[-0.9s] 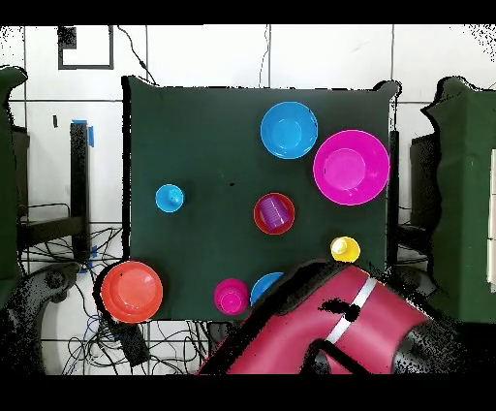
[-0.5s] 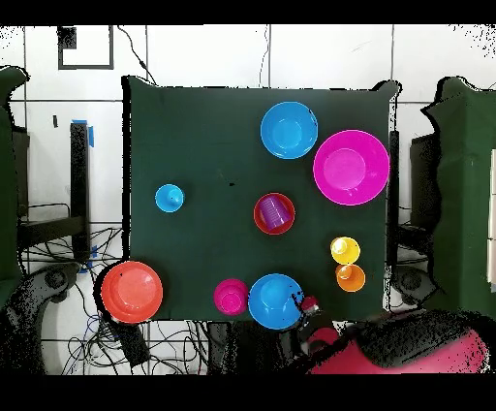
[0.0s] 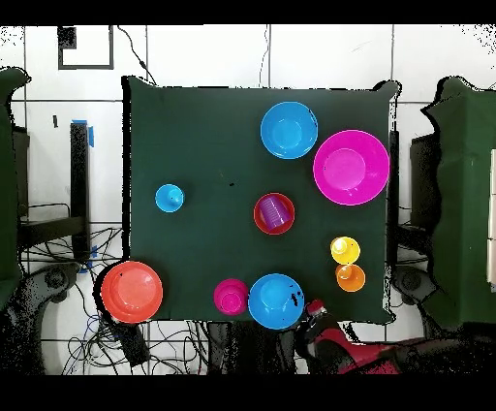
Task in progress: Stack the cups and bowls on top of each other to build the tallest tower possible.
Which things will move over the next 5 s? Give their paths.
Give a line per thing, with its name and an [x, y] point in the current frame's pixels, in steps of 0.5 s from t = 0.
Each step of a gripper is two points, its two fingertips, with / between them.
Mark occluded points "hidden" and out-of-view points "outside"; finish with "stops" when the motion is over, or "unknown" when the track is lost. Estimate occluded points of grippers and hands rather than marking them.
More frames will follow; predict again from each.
blue plastic bowl: [276, 301] [276, 301] [276, 301] [276, 301] [276, 301] [276, 301] [278, 305] hidden [289, 322] [288, 330] [287, 336]
gripper: [312, 294]/[318, 305] [314, 294]/[318, 305] [306, 287]/[311, 297] [316, 263]/[324, 274] [286, 240]/[296, 249] [253, 235]/[264, 244] [249, 256]/[258, 265] [255, 257]/[263, 267] [281, 259]/[286, 269] [294, 263]/[299, 274] [309, 274]/[313, 285]

